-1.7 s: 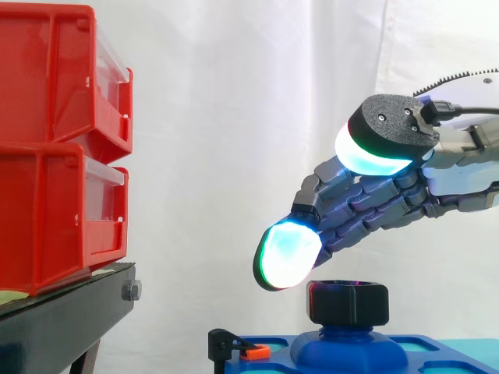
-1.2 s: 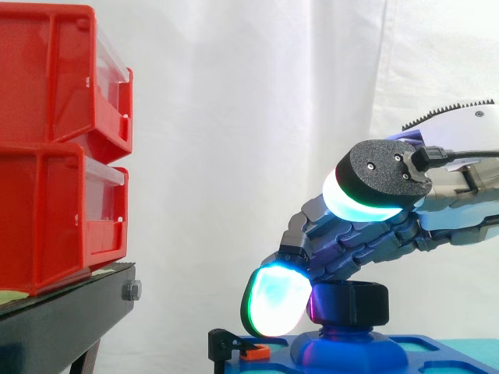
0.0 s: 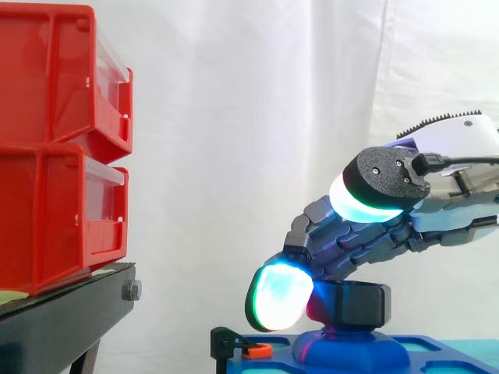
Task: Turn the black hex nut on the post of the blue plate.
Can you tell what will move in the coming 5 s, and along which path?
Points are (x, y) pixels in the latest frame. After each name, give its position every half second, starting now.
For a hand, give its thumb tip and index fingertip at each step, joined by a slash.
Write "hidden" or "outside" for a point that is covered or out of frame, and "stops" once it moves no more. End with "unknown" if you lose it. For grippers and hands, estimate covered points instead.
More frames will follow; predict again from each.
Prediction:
five-fingered robot hand: (338, 206)/(270, 323) (332, 181)/(264, 297) (327, 155)/(258, 271) (322, 130)/(253, 245) (316, 123)/(242, 256) (326, 149)/(254, 285) (338, 170)/(268, 307) (346, 179)/(276, 314) (352, 184)/(278, 313) (349, 198)/(270, 315) (348, 201)/(270, 313)

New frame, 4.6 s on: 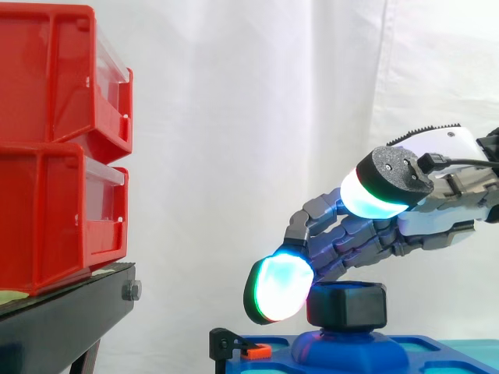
five-fingered robot hand: (348, 202)/(268, 316) (348, 200)/(271, 312) (356, 194)/(285, 303) (338, 156)/(268, 263) (324, 150)/(253, 270) (346, 192)/(253, 284) (352, 212)/(255, 297) (349, 216)/(258, 310) (354, 220)/(267, 316) (365, 223)/(277, 314) (369, 210)/(279, 297)

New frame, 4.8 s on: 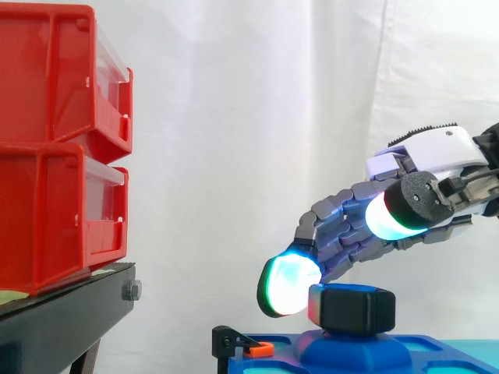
five-fingered robot hand: (372, 223)/(280, 309) (364, 191)/(278, 279) (354, 174)/(271, 266) (349, 185)/(267, 283) (355, 198)/(272, 301) (357, 207)/(275, 310) (359, 217)/(277, 320) (361, 222)/(278, 323) (365, 223)/(277, 318) (372, 229)/(274, 313) (376, 231)/(276, 310)

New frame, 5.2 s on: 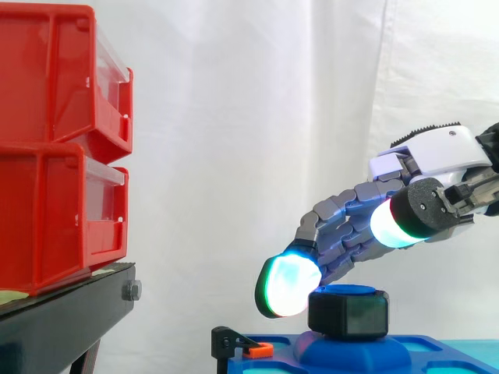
five-fingered robot hand: (377, 231)/(278, 310) (383, 231)/(290, 311) (360, 190)/(278, 280) (349, 183)/(265, 282) (351, 193)/(266, 297) (357, 201)/(270, 302) (362, 207)/(275, 305) (368, 213)/(279, 309) (369, 204)/(281, 295) (369, 195)/(284, 280) (370, 185)/(286, 266)

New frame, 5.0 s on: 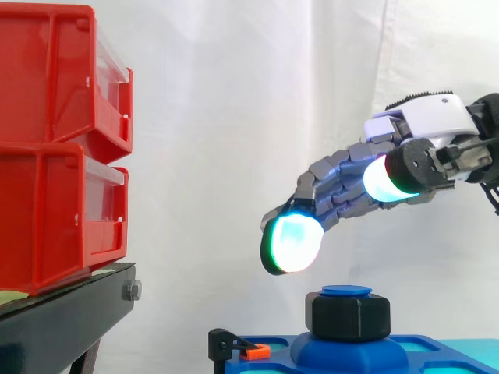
five-fingered robot hand: (370, 185)/(286, 266) (344, 174)/(259, 257) (341, 198)/(255, 281) (346, 218)/(259, 304) (356, 232)/(266, 319) (363, 241)/(273, 327) (365, 240)/(276, 324) (368, 237)/(277, 318) (373, 236)/(279, 313) (373, 227)/(278, 302) (367, 205)/(275, 280)

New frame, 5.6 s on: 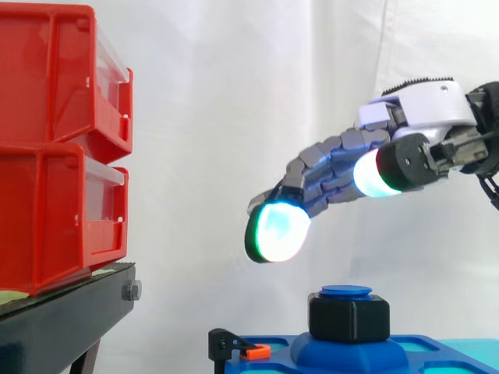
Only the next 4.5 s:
five-fingered robot hand: (359, 179)/(271, 255) (355, 192)/(266, 266) (365, 224)/(271, 297) (374, 258)/(277, 324) (371, 254)/(274, 321) (371, 260)/(273, 325) (372, 272)/(274, 333) (372, 271)/(274, 331) (372, 271)/(273, 329) (371, 270)/(274, 326)

